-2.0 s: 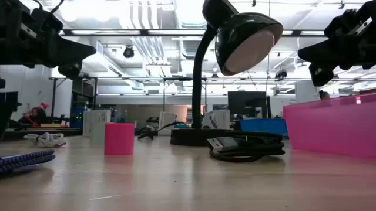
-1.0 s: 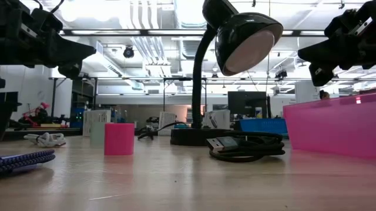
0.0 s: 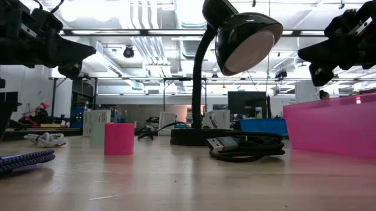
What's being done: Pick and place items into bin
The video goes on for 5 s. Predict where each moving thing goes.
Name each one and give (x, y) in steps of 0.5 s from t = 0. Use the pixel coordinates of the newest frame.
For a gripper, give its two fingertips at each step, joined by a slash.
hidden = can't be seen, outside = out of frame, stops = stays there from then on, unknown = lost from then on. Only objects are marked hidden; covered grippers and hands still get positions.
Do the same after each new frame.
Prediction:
robot's left gripper: (94, 59)/(94, 59) (94, 59)/(94, 59) (94, 59)/(94, 59) (94, 59)/(94, 59) (94, 58)/(94, 58) (88, 1)/(88, 1) (94, 13)/(94, 12) (116, 38)/(116, 26) (140, 24)/(142, 13) (132, 32)/(134, 24) (114, 52)/(117, 49)
robot's right gripper: (298, 55)/(298, 55) (298, 55)/(298, 55) (298, 55)/(298, 55) (298, 55)/(298, 55) (297, 44)/(297, 44) (293, 26)/(293, 26) (293, 33)/(293, 33) stops

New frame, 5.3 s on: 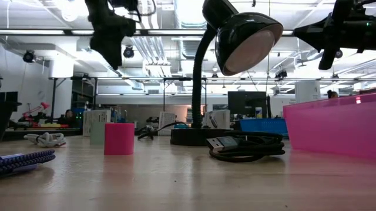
white cardboard box: (97, 123) (97, 123) (97, 123) (97, 123) (97, 123) (97, 123) (97, 123) (94, 123) (93, 122) (106, 113) (132, 83)
robot's left gripper: (115, 67)/(118, 65) (118, 83)/(115, 82) (113, 94)/(107, 94) (108, 97)/(101, 97) (106, 106)/(99, 105) (108, 113)/(100, 114) (107, 113)/(99, 114) (101, 117)/(97, 118) (98, 118)/(97, 118) (117, 107)/(116, 107) (138, 71)/(138, 71)
robot's right gripper: (292, 34)/(292, 34) (292, 34)/(292, 34) (292, 34)/(292, 34) (292, 34)/(292, 34) (292, 34)/(292, 34) (292, 34)/(292, 34) (292, 34)/(292, 34) (292, 34)/(292, 34) (292, 34)/(292, 34) (292, 34)/(292, 34) (294, 25)/(294, 25)

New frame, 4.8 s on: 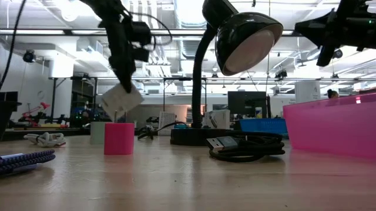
white cardboard box: (121, 100) (148, 58) (168, 27) (176, 11) (184, 2) (192, 1) (201, 0) (206, 0) stops
robot's left gripper: (127, 88)/(127, 88) (152, 41)/(152, 40) (166, 12)/(166, 12) outside outside outside outside stops
robot's right gripper: (293, 28)/(293, 28) (295, 22)/(294, 27) (302, 2)/(298, 16) outside/(283, 3) outside outside outside outside outside outside/(215, 1) outside/(213, 0)

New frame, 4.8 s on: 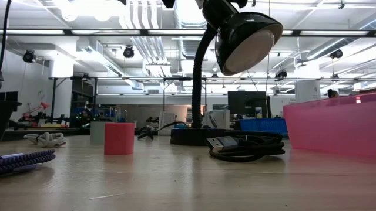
white cardboard box: (206, 0) (206, 0) (206, 0) (206, 0) (209, 1) (220, 12) (236, 28) (252, 45) (260, 62) (263, 79) (266, 96)
robot's right gripper: outside/(214, 1) outside outside outside outside (227, 15)/(227, 16) (237, 28)/(237, 29) (259, 47)/(259, 48) (274, 62)/(273, 62) (280, 84)/(280, 84) (281, 98)/(281, 98)

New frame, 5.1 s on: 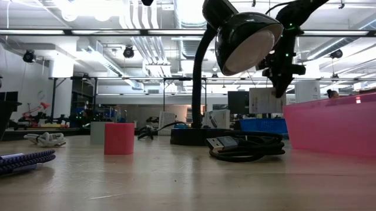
white cardboard box: (267, 101) (255, 96) (243, 90) (248, 91) (256, 94) (260, 98) (262, 104) (264, 110) (264, 116) (264, 122) (264, 122)
robot's right gripper: (278, 98)/(277, 98) (265, 95)/(264, 95) (251, 89)/(251, 89) (253, 95)/(252, 94) (261, 94)/(260, 94) (270, 98)/(270, 98) (272, 106)/(271, 106) (273, 110)/(272, 110) (274, 110)/(271, 110) (272, 108)/(269, 108) (258, 94)/(256, 94)

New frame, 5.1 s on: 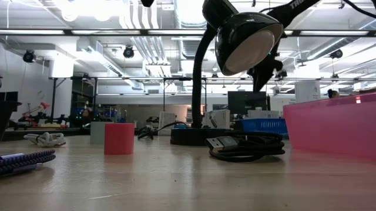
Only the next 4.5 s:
robot's right gripper: (257, 92)/(255, 92) (240, 68)/(239, 70) (231, 42)/(230, 44) (230, 58)/(231, 60) (226, 54)/(228, 58) (221, 62)/(228, 72) (220, 83)/(229, 89) (217, 95)/(226, 100) (220, 105)/(228, 108) (220, 108)/(228, 111)

